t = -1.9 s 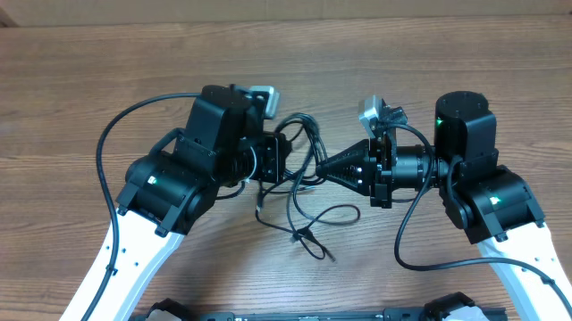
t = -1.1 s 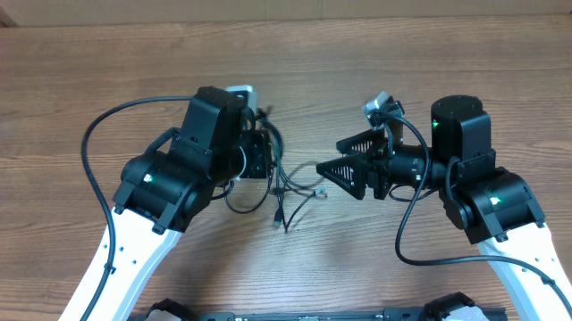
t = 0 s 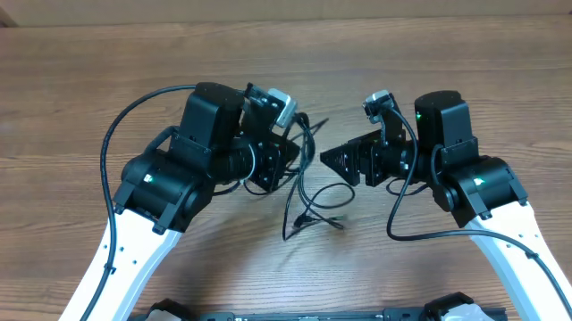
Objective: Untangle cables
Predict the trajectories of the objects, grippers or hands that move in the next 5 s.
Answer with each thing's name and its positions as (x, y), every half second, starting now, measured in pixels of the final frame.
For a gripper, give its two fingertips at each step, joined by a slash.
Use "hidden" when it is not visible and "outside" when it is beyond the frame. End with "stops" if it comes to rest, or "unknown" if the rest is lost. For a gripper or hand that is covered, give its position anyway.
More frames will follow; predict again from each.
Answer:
black cable with silver plugs: (308, 177) (308, 175) (320, 175) (326, 177) (333, 178) (333, 173) (333, 168) (317, 169) (291, 173) (306, 174) (329, 178)
black cable with black plugs: (297, 184) (293, 180) (306, 182) (311, 185) (316, 189) (316, 185) (315, 180) (301, 178) (279, 178) (283, 183) (309, 188)
looped black USB cable: (302, 187) (299, 182) (311, 185) (315, 189) (320, 193) (320, 187) (320, 182) (307, 181) (284, 182) (293, 183) (316, 189)
robot's left gripper: (298, 150)/(298, 150) (295, 145)/(295, 146) (311, 151)/(311, 151) (324, 156)/(324, 156) (338, 161)/(338, 161) (344, 166)/(344, 166) (327, 164)/(327, 164) (285, 163)/(285, 164) (278, 162)/(278, 162) (298, 160)/(298, 160) (321, 166)/(321, 167)
robot's right gripper: (325, 156)/(348, 145) (322, 155)/(344, 143) (324, 152)/(347, 142) (325, 151)/(349, 141) (324, 150)/(348, 139) (322, 148)/(345, 140) (337, 151)/(365, 147) (372, 144)/(402, 148) (349, 147)/(377, 143) (342, 151)/(364, 132) (342, 150)/(365, 129)

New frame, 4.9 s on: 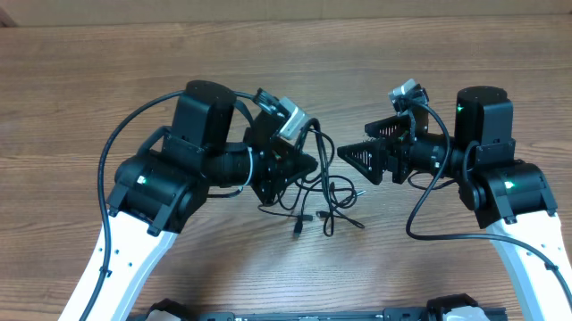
black cable with silver plugs: (327, 178) (338, 176) (343, 177) (351, 177) (341, 164) (320, 162) (305, 159) (290, 165) (282, 191) (284, 194) (288, 150)
black cable with black plugs: (307, 187) (316, 189) (322, 191) (334, 194) (313, 173) (283, 169) (264, 167) (240, 170) (223, 174) (226, 155) (241, 107)
looped black USB cable: (315, 189) (324, 190) (329, 193) (341, 194) (318, 178) (289, 175) (272, 172) (248, 172) (230, 174) (232, 157) (248, 112)
robot's left gripper: (316, 164)/(316, 164) (332, 171)/(332, 171) (343, 176)/(343, 176) (346, 181)/(346, 181) (306, 166)/(306, 166) (255, 161)/(255, 161) (231, 156)/(231, 156) (198, 156)/(198, 156) (191, 155)/(191, 155) (213, 143)/(213, 143) (216, 80)/(216, 80)
robot's right gripper: (342, 150)/(365, 129) (346, 147)/(371, 128) (348, 143)/(375, 126) (364, 138)/(397, 136) (379, 156)/(416, 157) (377, 153)/(420, 153) (380, 152)/(425, 154) (374, 153)/(418, 156) (366, 159)/(407, 161) (352, 172)/(388, 167) (362, 151)/(403, 144)

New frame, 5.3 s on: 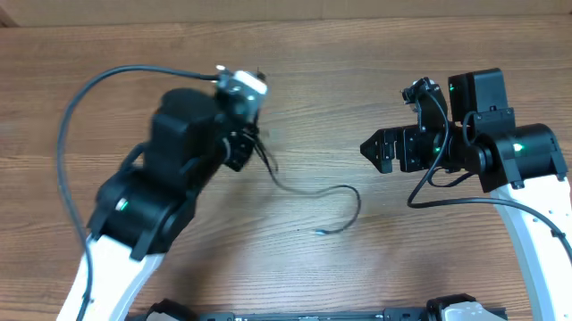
black cable with silver plugs: (290, 183) (312, 213) (309, 207) (309, 207) (309, 207) (309, 207) (309, 207) (309, 207) (309, 205) (312, 189) (316, 173)
black cable with black plugs: (245, 137) (241, 184) (231, 184) (231, 184) (231, 184) (231, 184) (231, 184) (231, 184) (229, 184) (252, 112) (274, 41)
looped black USB cable: (248, 141) (243, 181) (238, 177) (238, 177) (238, 177) (238, 177) (238, 177) (238, 177) (237, 175) (242, 163) (247, 151)
robot's left gripper: (238, 100)/(239, 101) (250, 126)/(284, 144) (189, 140)/(234, 138) (162, 143)/(207, 142) (144, 142)/(188, 141) (136, 150)/(180, 145) stops
robot's right gripper: (365, 149)/(407, 142) (366, 149)/(408, 143) (360, 152)/(401, 146) (343, 138)/(379, 145) (280, 149)/(314, 150) (262, 145)/(294, 147) (241, 160)/(271, 161) (253, 153)/(262, 154) (259, 148)/(259, 148) (255, 37)/(255, 37) outside

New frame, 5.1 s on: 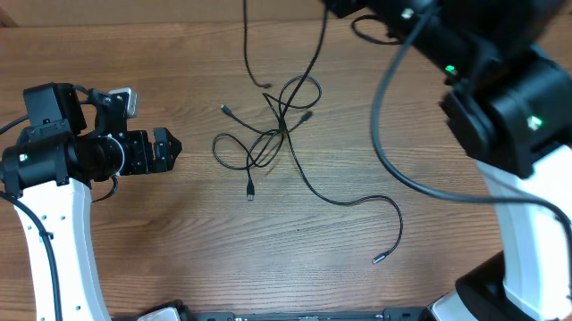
black cable with black plugs: (279, 27) (442, 57) hidden hidden hidden (551, 241) stops
robot's right gripper: outside outside outside outside outside outside outside (420, 70)/(457, 92) (302, 106)/(341, 110) (270, 121)/(308, 119) (260, 117)/(289, 112)

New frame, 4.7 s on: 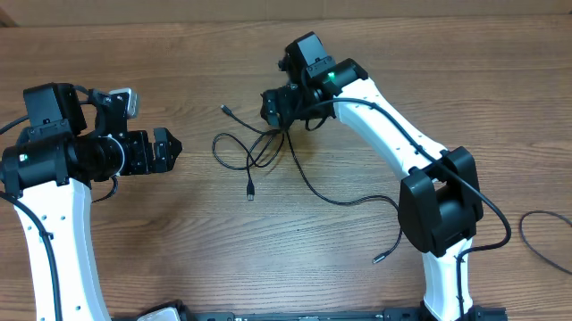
black cable with silver plugs: (316, 169) (318, 171) (320, 173) (325, 165) (353, 162) (361, 164) (351, 170) (347, 173) stops
robot's right gripper: (265, 113)/(301, 109) (271, 129)/(274, 129) (289, 110)/(289, 110) (318, 48)/(318, 48) (403, 32)/(403, 32) (372, 54)/(372, 54) (372, 83)/(417, 91) (328, 105)/(370, 111) (300, 152)/(338, 147) (287, 164)/(321, 151) (284, 168)/(309, 156)

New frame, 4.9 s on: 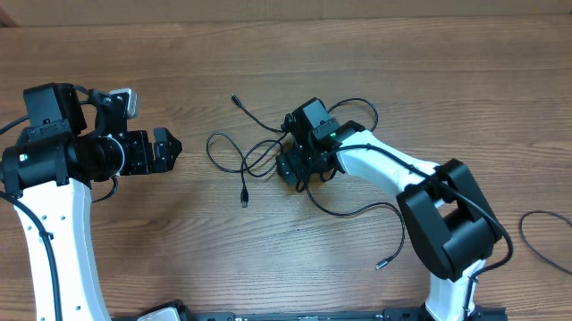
black cable with silver plugs: (347, 173) (345, 169) (396, 155) (446, 140) (497, 125) (514, 139) (530, 153) (544, 164) (547, 164) stops
robot's right gripper: (282, 170)/(311, 155) (297, 163)/(298, 163) (317, 112)/(317, 112) (424, 25)/(424, 25) (536, 56)/(537, 56) outside outside outside outside outside (507, 73)/(537, 106)

